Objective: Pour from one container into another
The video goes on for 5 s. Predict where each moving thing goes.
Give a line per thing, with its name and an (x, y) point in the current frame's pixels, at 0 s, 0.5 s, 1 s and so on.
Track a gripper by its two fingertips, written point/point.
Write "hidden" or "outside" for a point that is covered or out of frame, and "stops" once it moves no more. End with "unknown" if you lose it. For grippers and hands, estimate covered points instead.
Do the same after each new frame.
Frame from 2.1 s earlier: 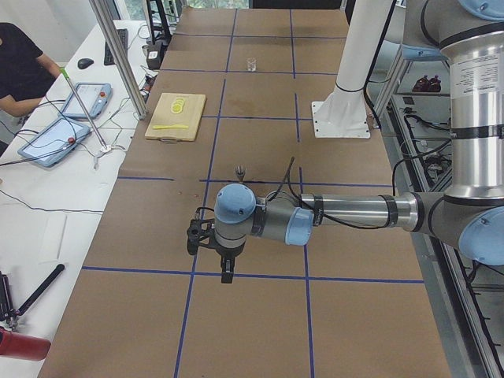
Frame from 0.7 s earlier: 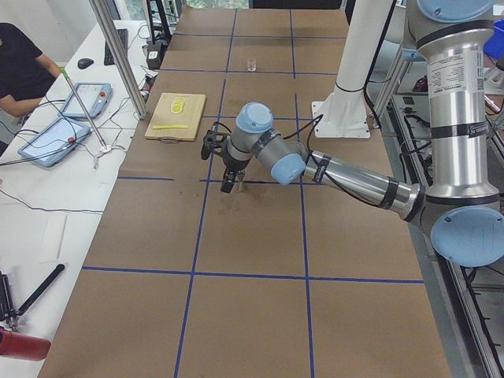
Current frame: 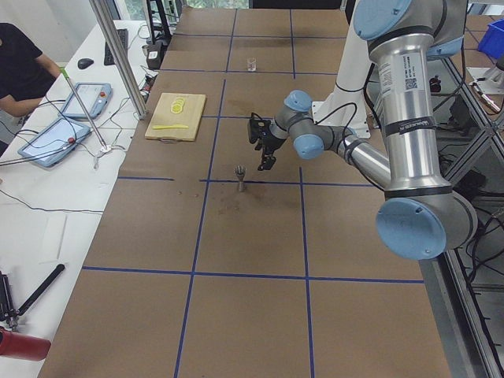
robot's left gripper: (259, 170)/(257, 152) (267, 177)/(262, 159) (256, 187)/(252, 170) (250, 189)/(246, 173) (246, 191)/(242, 176) (241, 190)/(238, 177) (238, 190)/(235, 177) (237, 190)/(234, 179) stops
robot's right gripper: outside (248, 3)/outside (252, 7)/(254, 2) (256, 13)/(259, 7) (259, 20)/(262, 15) stops

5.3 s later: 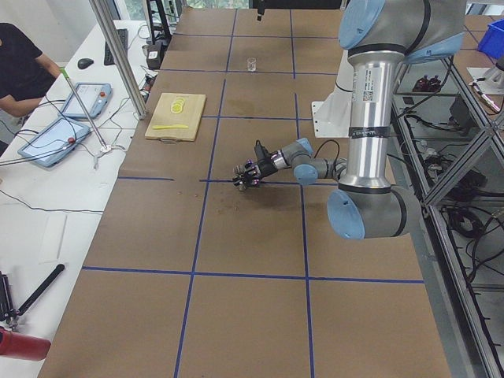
steel jigger: (239, 178) (238, 168) (237, 157) (236, 147) (234, 140) (233, 135) stops
robot's left gripper: (234, 184)/(233, 180) (233, 173)/(232, 169) (231, 163)/(230, 159) (229, 152)/(229, 148) (226, 143)/(227, 139) (226, 138)/(227, 135) stops
robot's right gripper: (259, 22)/(262, 17) (259, 26)/(261, 20) (259, 37)/(260, 31) (258, 46)/(258, 39) (257, 53)/(256, 45) (253, 60)/(252, 51) (251, 68)/(250, 59) (250, 68)/(249, 59) (250, 69)/(250, 60) stops

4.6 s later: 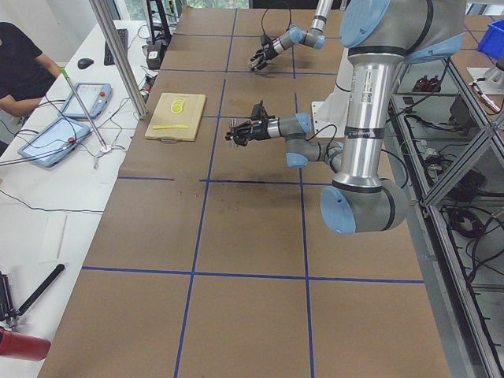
steel jigger: (233, 134) (233, 134) (233, 134) (233, 130) (234, 126) (238, 111) (241, 103) (243, 99) (242, 96) (241, 94) (239, 91)
small clear glass: (251, 65) (251, 65) (251, 65) (250, 64) (249, 63) (246, 62) (243, 63) (242, 63) (240, 63) stops
robot's left gripper: (226, 138)/(227, 135) (226, 138)/(227, 135) (226, 138)/(227, 134) (226, 137)/(227, 134) (226, 135)/(227, 132) (232, 113)/(233, 110) (241, 102)/(244, 100) (242, 103)/(245, 101) (239, 105)/(242, 103) (238, 98)/(240, 96) (237, 94)/(240, 93)
robot's right gripper: (251, 71)/(251, 62) (251, 73)/(250, 64) (250, 72)/(250, 65) (249, 71)/(249, 66) (248, 68)/(247, 64) (244, 69)/(242, 64) (241, 69)/(238, 64) (241, 70)/(236, 65) (239, 72)/(234, 66) stops

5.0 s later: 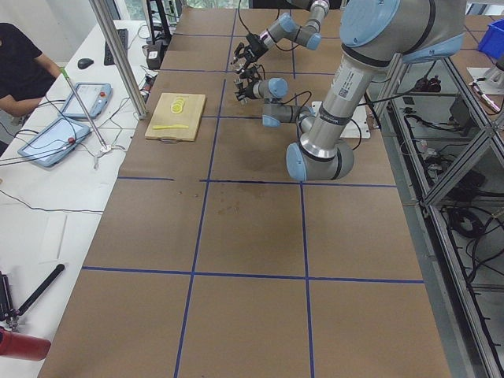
small clear glass: (236, 63) (235, 62) (234, 62) (234, 61) (233, 61) (233, 60) (233, 58) (232, 57) (232, 55) stops
robot's right gripper: (236, 74)/(231, 66) (234, 72)/(229, 64) (232, 70)/(227, 61) (229, 67)/(224, 58) (230, 67)/(224, 58) (231, 66)/(225, 58) (230, 65)/(225, 56) (230, 63)/(225, 54) (230, 63)/(225, 54) (232, 65)/(227, 56) (229, 61)/(225, 51)

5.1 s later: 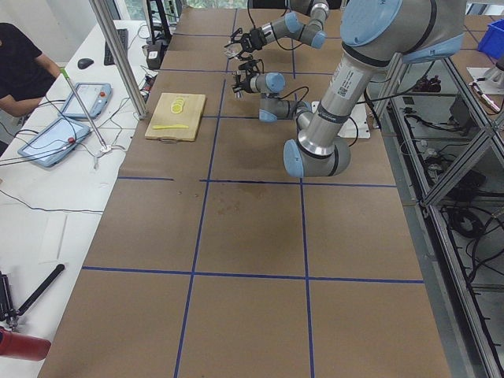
steel jigger: (237, 85) (232, 88) (227, 95) (220, 109) (214, 124) (215, 139) (221, 156) (229, 168) (240, 173) (243, 174) (244, 174)
small clear glass: (231, 52) (233, 43) (235, 38) (237, 41) (240, 44) (241, 44) (242, 44) (243, 45) (245, 48) (246, 50) (248, 52)
robot's left gripper: (233, 87)/(236, 86) (229, 87)/(232, 85) (224, 95)/(227, 93) (215, 103)/(218, 101) (207, 126)/(210, 123) (205, 151)/(207, 148) (206, 168)/(207, 164) (224, 175)/(224, 171) (232, 178)/(232, 175) (237, 178)/(237, 174) (238, 179)/(238, 175)
robot's right gripper: (229, 59)/(224, 49) (230, 48)/(227, 38) (230, 43)/(229, 35) (236, 53)/(236, 50) (237, 51)/(239, 49) (239, 49)/(240, 44) (239, 48)/(240, 44) (240, 50)/(240, 46) (241, 53)/(242, 48) (243, 55)/(243, 50) (244, 57)/(245, 52)

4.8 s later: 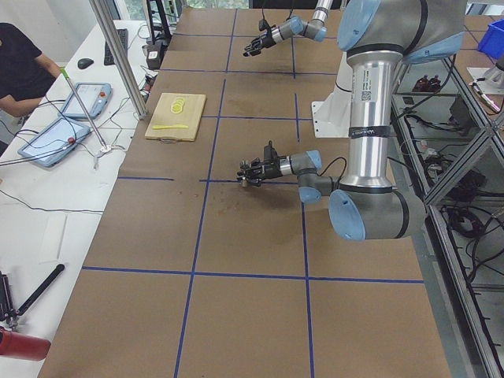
small clear glass: (247, 51) (249, 53) (250, 55) (252, 57) (254, 59) (255, 61) (257, 63) stops
robot's left gripper: (237, 178)/(238, 175) (238, 179)/(238, 176) (238, 182)/(239, 173) (242, 180)/(245, 165) (246, 183)/(251, 168) (253, 187)/(260, 171) (263, 184)/(270, 167) (263, 184)/(270, 166) (262, 184)/(269, 166) (262, 181)/(270, 163) (264, 177)/(272, 159)
robot's right gripper: (244, 56)/(244, 51) (245, 58)/(246, 53) (247, 60)/(248, 55) (249, 62)/(250, 57) (251, 63)/(251, 59) (253, 66)/(253, 61) (254, 68)/(254, 63) (255, 69)/(256, 65) (257, 71)/(258, 63) (260, 69)/(261, 61) (268, 65)/(268, 57)

